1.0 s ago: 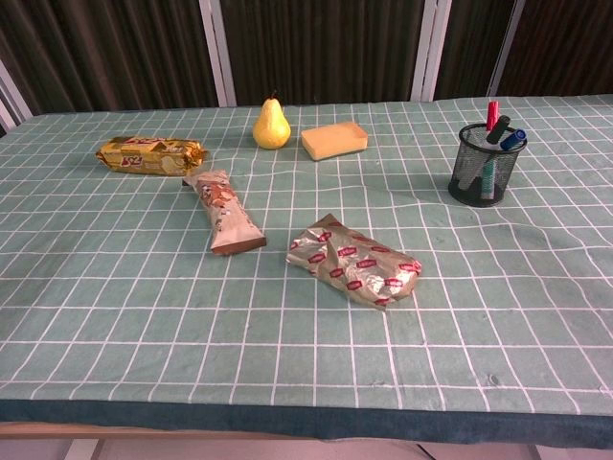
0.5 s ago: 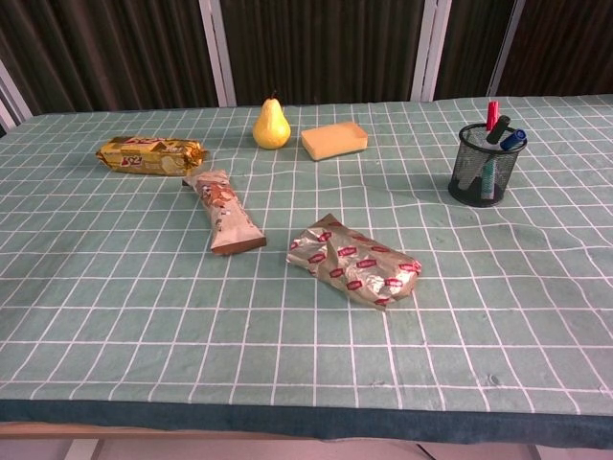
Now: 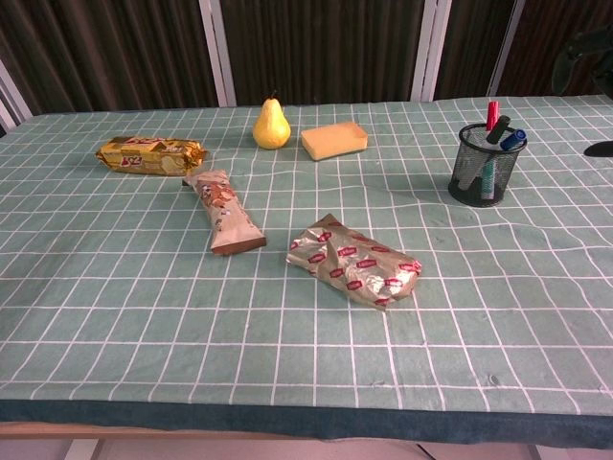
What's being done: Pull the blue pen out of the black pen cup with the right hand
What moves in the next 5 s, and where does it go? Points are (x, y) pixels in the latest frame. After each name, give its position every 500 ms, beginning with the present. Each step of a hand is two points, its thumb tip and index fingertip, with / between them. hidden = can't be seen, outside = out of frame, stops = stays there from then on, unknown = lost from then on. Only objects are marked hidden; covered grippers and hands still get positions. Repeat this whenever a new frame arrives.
blue-capped white marker pen: (491, 158) (491, 158) (491, 158) (491, 158) (491, 158) (491, 158) (489, 158) (488, 158) (488, 158) (489, 157) (492, 118)
right robot hand: (585, 151)/(557, 92) (563, 137)/(551, 106) (550, 136)/(544, 117) (538, 140)/(535, 124) (530, 142)/(529, 127) (523, 143)/(522, 127) (515, 147)/(514, 130) (509, 150)/(509, 132) (507, 150)/(507, 133) (508, 149)/(508, 131) (511, 111)/(513, 93)

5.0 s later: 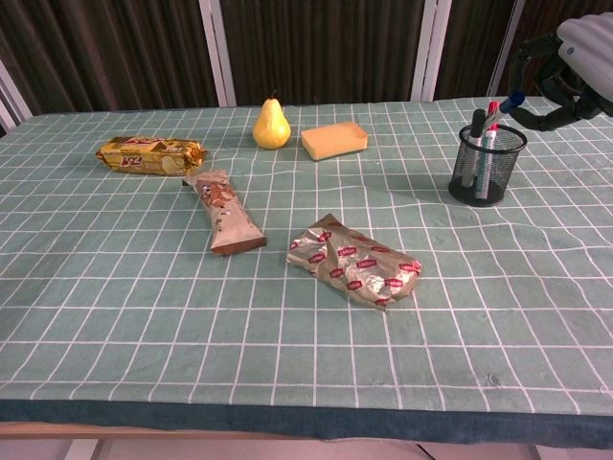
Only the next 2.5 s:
blue-capped white marker pen: (492, 118) (472, 125) (520, 217) (541, 222) (527, 225) (527, 225)
right robot hand: (511, 111)/(513, 93) (494, 121)/(494, 97) (526, 221)/(519, 203) (528, 234)/(516, 218) (523, 249)/(456, 163) outside

